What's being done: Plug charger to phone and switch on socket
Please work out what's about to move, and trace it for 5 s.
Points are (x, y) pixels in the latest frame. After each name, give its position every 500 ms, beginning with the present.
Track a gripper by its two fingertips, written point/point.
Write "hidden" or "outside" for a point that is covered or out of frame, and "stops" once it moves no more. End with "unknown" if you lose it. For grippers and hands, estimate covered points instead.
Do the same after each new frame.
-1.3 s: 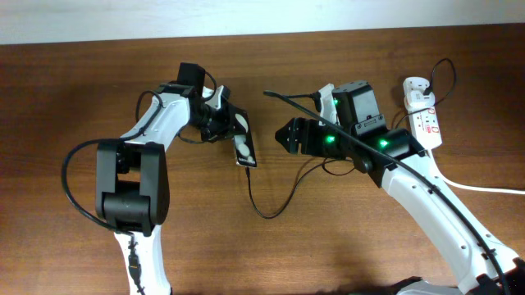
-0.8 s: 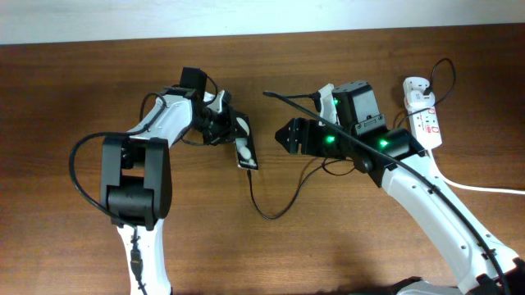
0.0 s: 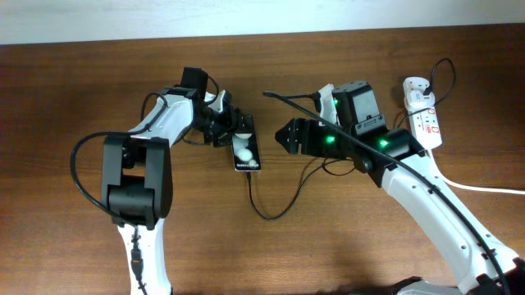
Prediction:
robot's left gripper: (239, 141)/(253, 132) (213, 137)/(233, 129) (173, 38)/(217, 31) stops
robot's right gripper: (278, 136)/(305, 140) (279, 141)/(306, 144) (333, 124)/(373, 125) (403, 127)/(456, 136) (484, 105)/(485, 105) (467, 111)/(467, 111) (434, 111)/(434, 111) (433, 107)/(433, 107) (431, 108)/(432, 108) (428, 111)/(428, 111) (457, 132)/(457, 132)

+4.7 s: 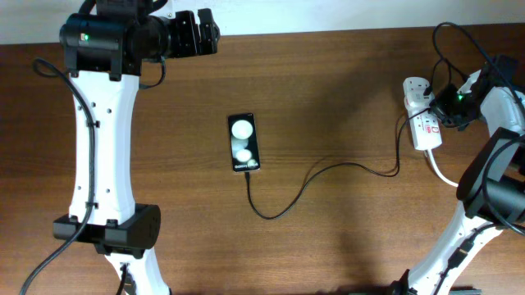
robot's left gripper: (173, 40)/(217, 33) (173, 40)/(217, 33) (173, 40)/(217, 33) (173, 40)/(217, 33) (173, 40)/(217, 33) (173, 40)/(217, 33) (173, 40)/(217, 33) (173, 40)/(217, 33) (133, 98)/(180, 90) (125, 170)/(173, 172) (131, 187)/(177, 188)
robot's right gripper: (429, 111)/(429, 111) (506, 108)/(506, 108) (460, 107)/(460, 107) (427, 141)/(477, 149) (389, 155)/(440, 147) (362, 178)/(407, 166) (359, 182)/(401, 171) stops

